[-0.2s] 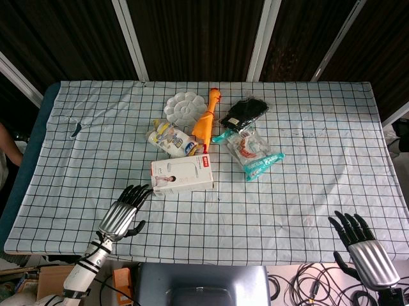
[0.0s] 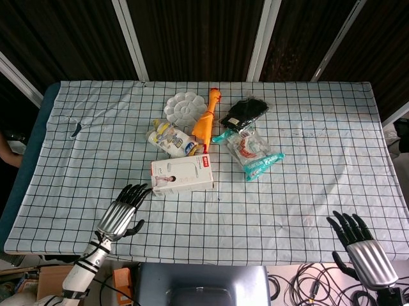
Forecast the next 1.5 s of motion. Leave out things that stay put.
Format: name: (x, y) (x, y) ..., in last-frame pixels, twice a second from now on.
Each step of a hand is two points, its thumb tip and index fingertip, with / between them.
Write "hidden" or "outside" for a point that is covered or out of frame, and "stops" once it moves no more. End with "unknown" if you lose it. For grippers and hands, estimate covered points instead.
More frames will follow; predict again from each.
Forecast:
left robot hand: (142, 221)/(151, 189) (142, 205)/(152, 179) (149, 202)/(159, 179) (137, 210)/(146, 183)

